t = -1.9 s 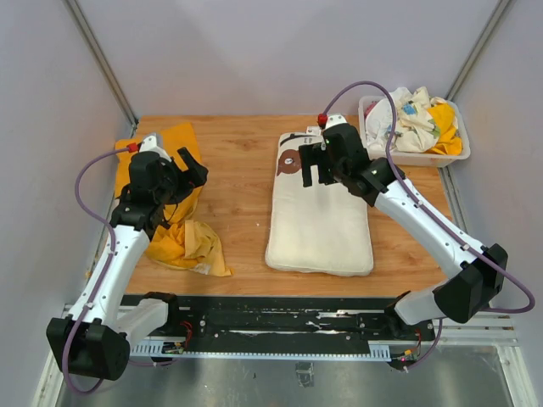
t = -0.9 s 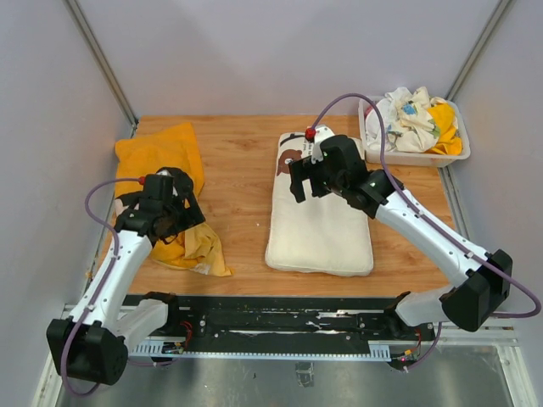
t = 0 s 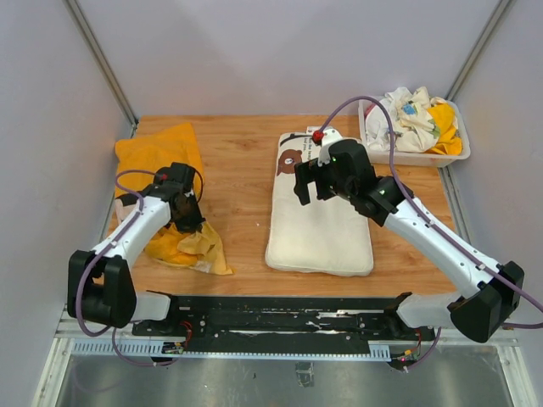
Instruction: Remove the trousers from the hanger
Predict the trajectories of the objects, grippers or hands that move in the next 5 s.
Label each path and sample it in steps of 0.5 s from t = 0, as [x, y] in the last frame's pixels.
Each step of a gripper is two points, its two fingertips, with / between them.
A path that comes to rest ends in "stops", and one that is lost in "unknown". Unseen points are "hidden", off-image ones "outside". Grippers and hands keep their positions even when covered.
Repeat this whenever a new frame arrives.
yellow printed pillowcase: [168, 200] [186, 178] [198, 165] [201, 173] [202, 176] [204, 171] [206, 163] [210, 157] [210, 170] [204, 184] [204, 189]
robot's left gripper: [200, 230]/[200, 230] [205, 142]/[205, 142] [209, 132]/[209, 132] [205, 146]/[208, 145] [204, 137]/[204, 137] [203, 134]/[203, 134] [186, 126]/[186, 126] [155, 120]/[156, 119] [172, 164]/[173, 163] [184, 206]/[192, 203] [196, 195]/[208, 190]
robot's right gripper: [296, 189]/[325, 177] [289, 192]/[317, 180] [269, 192]/[294, 180] [248, 180]/[270, 170] [246, 188]/[268, 179] [253, 173]/[255, 172] [260, 145]/[261, 145] [270, 129]/[270, 129] [267, 135]/[268, 135] [263, 140]/[264, 139] [258, 156]/[258, 155]

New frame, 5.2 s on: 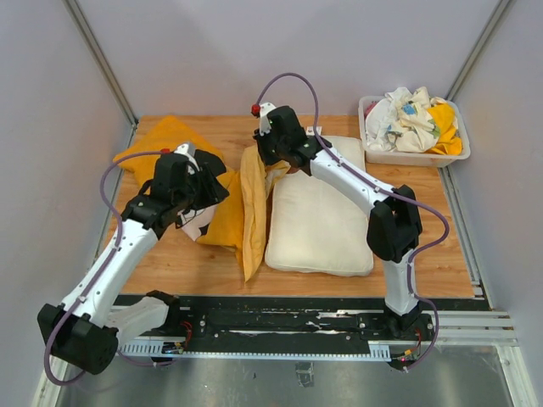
yellow printed pillowcase: [204, 190] [204, 190] [204, 190] [205, 188] [202, 184] [203, 186] [201, 185] [200, 185] [198, 184] [195, 183] [193, 183]
white pillow with bear print: [320, 206] [320, 206] [320, 206] [320, 206] [320, 206] [320, 206] [320, 206] [320, 206] [317, 204] [307, 213] [296, 226]
robot's left gripper: [216, 196]/[228, 192] [250, 210]/[264, 207] [249, 214]/[264, 211] [255, 200]/[255, 200] [226, 184]/[226, 184] [223, 194]/[223, 194] [215, 193]/[215, 193] [209, 192]/[209, 192] [198, 189]/[198, 189] [190, 188]/[190, 188] [187, 187]/[187, 187]
robot's right gripper: [258, 157]/[259, 156] [259, 156]/[260, 156] [264, 155]/[264, 154] [266, 157]/[266, 157] [264, 163]/[274, 159] [283, 194]/[307, 184] [293, 236]/[316, 223] [294, 257]/[316, 237] [295, 245]/[296, 243] [282, 257]/[283, 257] [276, 270]/[277, 269]

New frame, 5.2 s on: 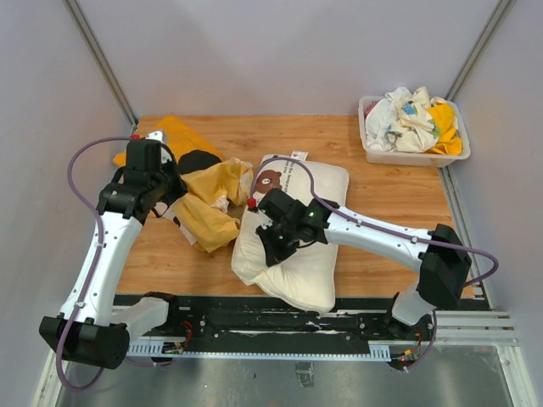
white pillow with bear print: [293, 231] [298, 215] [301, 199] [304, 186] [293, 184] [281, 182] [282, 181] [283, 180] [282, 178] [278, 173] [274, 165]
robot's left gripper: [185, 186]/[185, 186] [190, 195]/[190, 195] [194, 195]/[194, 195] [202, 188]/[202, 188] [217, 194]/[218, 194] [223, 197]/[223, 197] [226, 200]/[227, 200] [226, 199]/[226, 199] [230, 194]/[230, 194] [231, 193]/[232, 193] [234, 189]/[235, 189]
robot's right gripper: [270, 262]/[271, 262] [272, 218]/[273, 218] [267, 210]/[268, 210] [272, 212]/[273, 211] [252, 202]/[253, 202] [233, 195]/[234, 195] [230, 194]/[236, 194] [261, 192]/[281, 189] [281, 241]/[302, 239] [265, 236]/[276, 238] [247, 204]/[248, 204]

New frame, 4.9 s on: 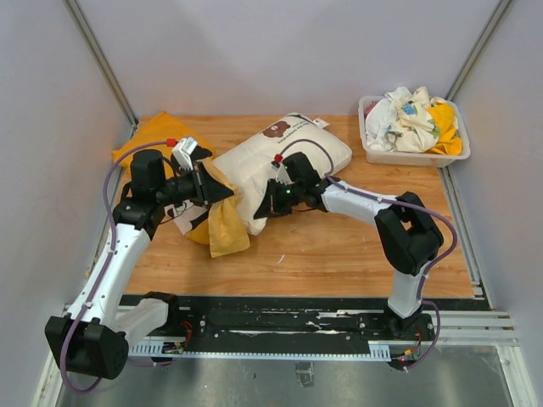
yellow printed pillowcase: [183, 180] [184, 180] [183, 186] [184, 186] [184, 186] [184, 186] [183, 186] [181, 186] [178, 186] stops
white pillow with bear print: [276, 169] [270, 161] [264, 166] [264, 166] [264, 166] [264, 166] [264, 166] [262, 166] [260, 165] [260, 167] [262, 171]
robot's left gripper: [233, 192]/[233, 192] [237, 184]/[237, 184] [228, 185]/[231, 185] [205, 214]/[215, 207] [203, 214]/[214, 206] [208, 194]/[220, 184] [210, 205]/[219, 199] [211, 195]/[212, 194] [219, 187]/[219, 187] [222, 179]/[222, 179] [226, 189]/[226, 189]
robot's right gripper: [256, 217]/[257, 217] [230, 205]/[230, 205] [233, 220]/[233, 220] [233, 219]/[233, 219] [233, 219]/[234, 220] [233, 219]/[234, 220] [234, 220]/[235, 221] [234, 221]/[235, 221] [229, 223]/[230, 223] [212, 219]/[214, 220] [252, 222]/[264, 223]

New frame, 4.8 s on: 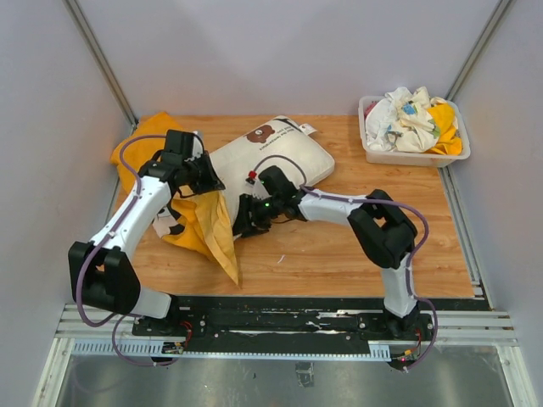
yellow printed pillowcase: [176, 188] [176, 189] [176, 190] [177, 191] [177, 191] [172, 189] [191, 183] [198, 182] [201, 182] [204, 182] [209, 182]
white pillow with bear print: [262, 170] [262, 171] [262, 171] [263, 170] [263, 170] [264, 188] [288, 201] [292, 202] stops
robot's left gripper: [224, 187]/[224, 187] [228, 189]/[228, 189] [229, 190]/[229, 190] [230, 189]/[230, 189] [232, 190]/[232, 190] [232, 190]/[232, 190] [252, 183]/[252, 183] [274, 187]/[274, 187] [254, 189]/[254, 189] [238, 203]/[243, 202] [210, 228]/[219, 224]
robot's right gripper: [231, 234]/[241, 236] [287, 195]/[302, 198] [305, 159]/[326, 161] [309, 149]/[331, 149] [302, 151]/[321, 152] [312, 180]/[312, 180] [336, 201]/[337, 202] [355, 207]/[356, 208] [344, 209]/[363, 212] [329, 205]/[352, 206] [305, 228]/[327, 222]

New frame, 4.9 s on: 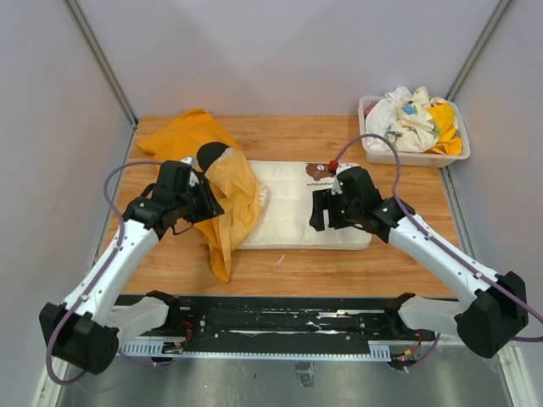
yellow printed pillowcase: [209, 182] [209, 182] [209, 182] [209, 182] [209, 182] [209, 182] [209, 182] [208, 179] [208, 172] [207, 165] [207, 165]
robot's left gripper: [214, 214]/[223, 211] [212, 259]/[221, 254] [219, 259]/[219, 259] [214, 250]/[218, 248] [213, 261]/[221, 254] [212, 268]/[221, 262] [207, 251]/[218, 244] [216, 255]/[216, 255] [226, 231]/[226, 231] [238, 195]/[238, 195] [239, 200]/[239, 200]
robot's right gripper: [311, 222]/[333, 218] [299, 239]/[320, 232] [291, 246]/[310, 239] [274, 253]/[292, 244] [278, 255]/[296, 246] [280, 256]/[298, 246] [281, 258]/[299, 249] [282, 257]/[300, 248] [282, 258]/[300, 248] [282, 254]/[300, 245] [271, 254]/[289, 244]

